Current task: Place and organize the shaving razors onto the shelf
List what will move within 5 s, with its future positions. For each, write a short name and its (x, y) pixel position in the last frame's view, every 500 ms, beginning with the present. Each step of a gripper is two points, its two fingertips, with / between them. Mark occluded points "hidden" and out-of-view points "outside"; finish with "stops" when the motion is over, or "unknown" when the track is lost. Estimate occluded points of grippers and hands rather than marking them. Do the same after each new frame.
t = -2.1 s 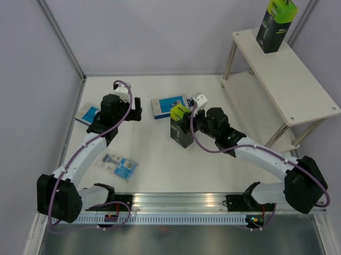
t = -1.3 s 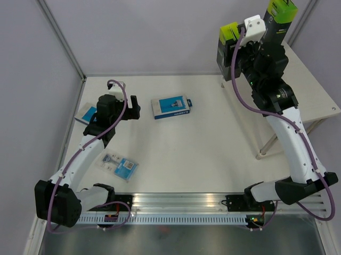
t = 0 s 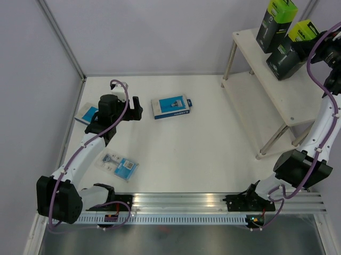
green and black razor box: (292, 50) (295, 49) (294, 46) (293, 45) (295, 45) (294, 44) (291, 42) stops
robot's right gripper: (294, 43)/(305, 40) (296, 42)/(307, 38) (290, 38)/(303, 34) (290, 40)/(306, 35) (286, 45)/(300, 42) (285, 45)/(297, 41) (282, 43)/(295, 40) (282, 42)/(294, 39) (277, 46)/(297, 41) (283, 48)/(306, 43) (290, 58)/(317, 54)

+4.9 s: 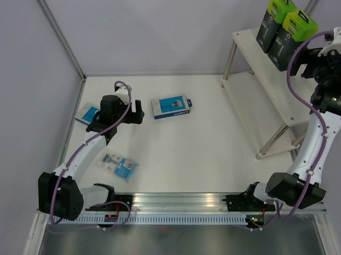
robot's left gripper: (127, 111)/(143, 114) (128, 111)/(144, 113) (132, 109)/(146, 109) (132, 110)/(147, 107) (139, 104)/(153, 100) (143, 103)/(155, 100) (145, 101)/(157, 98) (147, 102)/(159, 99) (147, 103)/(159, 101) (146, 103)/(158, 101) (145, 106)/(157, 103)
robot's right gripper: (290, 58)/(315, 55) (255, 74)/(276, 65) (206, 100)/(218, 91) (184, 115)/(196, 111) (187, 115)/(201, 116) (190, 99)/(198, 104) (192, 97)/(198, 102) (188, 100)/(192, 103) (188, 101)/(192, 104) (189, 101)/(189, 101) (195, 104)/(195, 104)

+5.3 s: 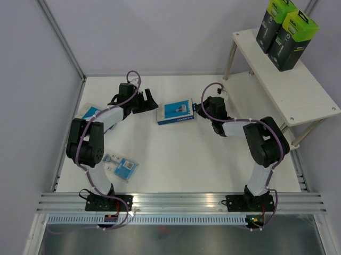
blue Harry's razor box: (176, 112) (180, 118) (184, 123) (182, 125) (183, 127) (184, 125) (193, 111) (210, 93) (226, 83) (233, 84) (237, 90)
robot's left gripper: (146, 109)/(157, 106) (149, 108)/(160, 107) (160, 103)/(165, 115) (175, 107)/(174, 120) (181, 114)/(180, 123) (182, 117)/(181, 122) (184, 105)/(186, 107) (196, 87)/(200, 86) (213, 84)/(217, 81) (223, 85)/(225, 82) (225, 91)/(228, 87)
robot's right gripper: (196, 106)/(196, 106) (195, 102)/(195, 102) (186, 108)/(186, 108) (182, 113)/(182, 113) (182, 114)/(182, 114) (183, 117)/(195, 108) (207, 109)/(224, 111) (220, 123)/(232, 125) (233, 130)/(233, 130) (244, 128)/(244, 128) (244, 129)/(244, 129)

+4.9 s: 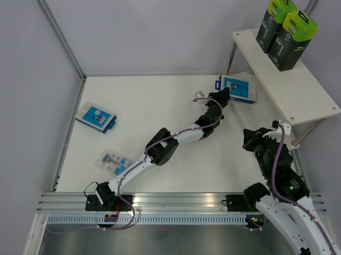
blue Harry's razor box: (237, 89) (238, 93) (241, 90) (241, 93) stops
robot's left gripper: (225, 91)/(227, 88) (225, 100)/(232, 93) (232, 93)/(237, 88) (230, 99)/(237, 93) (225, 99)/(235, 92) (212, 103)/(222, 96) (214, 96)/(217, 93) (221, 91)/(224, 88) (212, 99)/(216, 95) (217, 91)/(221, 88) (216, 94)/(220, 90)

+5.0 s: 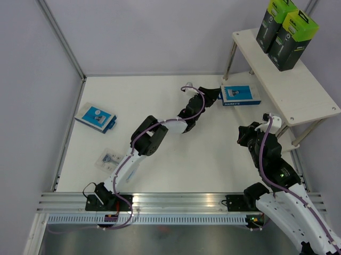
blue Harry's razor box: (240, 95) (240, 95) (240, 95) (240, 95) (241, 95) (242, 94) (242, 89) (243, 89) (245, 90) (247, 92) (244, 89)
robot's left gripper: (216, 93)/(220, 89) (216, 94)/(220, 90) (216, 95)/(219, 91) (215, 99)/(219, 96) (220, 95)/(220, 94) (222, 96)/(222, 96) (222, 86)/(222, 86) (224, 91)/(224, 91) (226, 92)/(226, 92) (228, 93)/(228, 93) (225, 92)/(225, 92)

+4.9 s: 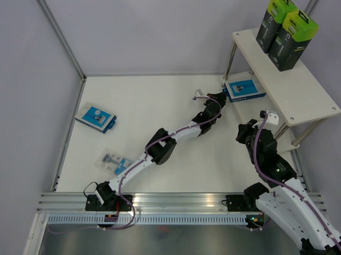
robot's left gripper: (225, 92)/(225, 92) (224, 92)/(224, 92) (216, 98)/(221, 92) (210, 97)/(216, 90) (161, 90)/(168, 83) (110, 105)/(121, 94) (87, 128)/(96, 113) (88, 138)/(92, 122) stops
robot's right gripper: (240, 125)/(240, 125) (239, 125)/(239, 125) (239, 125)/(239, 125) (236, 125)/(237, 125) (209, 118)/(220, 119) (172, 115)/(184, 114) (138, 113)/(147, 115) (119, 121)/(128, 125) (111, 123)/(118, 127) (111, 122)/(115, 126) (112, 123)/(113, 124)

